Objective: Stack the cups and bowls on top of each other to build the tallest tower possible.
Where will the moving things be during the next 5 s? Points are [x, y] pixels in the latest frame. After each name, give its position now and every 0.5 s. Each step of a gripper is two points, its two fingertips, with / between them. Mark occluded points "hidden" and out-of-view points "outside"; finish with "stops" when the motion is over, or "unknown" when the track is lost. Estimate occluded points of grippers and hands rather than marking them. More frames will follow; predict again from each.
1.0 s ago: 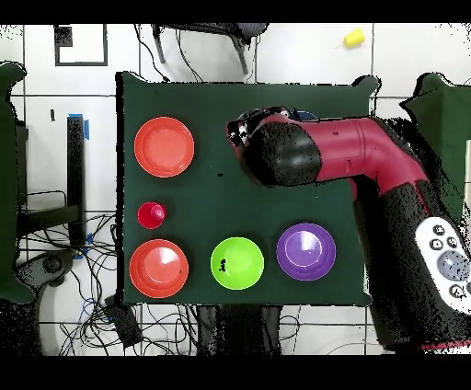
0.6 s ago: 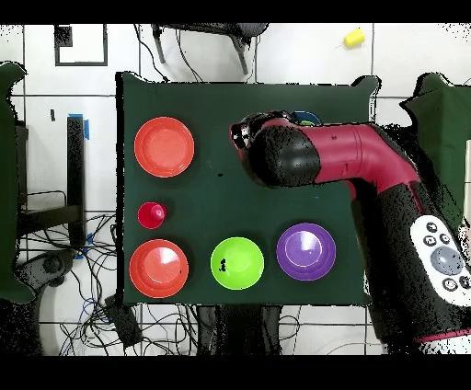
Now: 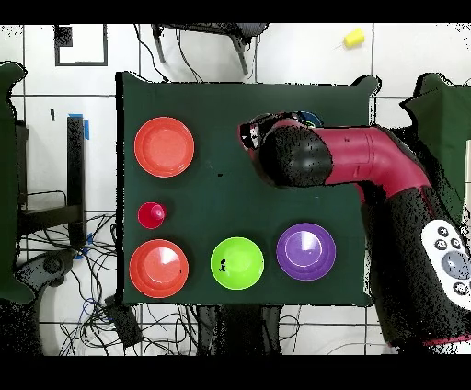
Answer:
gripper: [256, 124]/[273, 118] [256, 124]/[274, 119] [256, 124]/[273, 119] [256, 125]/[274, 120] [254, 125]/[271, 120] [242, 130]/[258, 126] [236, 137]/[251, 132] [237, 160]/[252, 153] [247, 178]/[260, 169] [242, 188]/[253, 178] [236, 202]/[247, 192]

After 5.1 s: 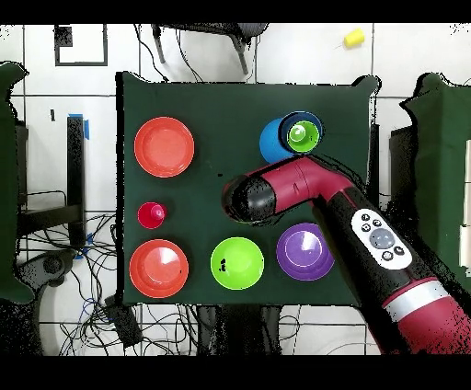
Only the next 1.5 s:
gripper: [240, 207]/[250, 197] [250, 220]/[261, 210] [253, 221]/[264, 211] [250, 225]/[261, 216]

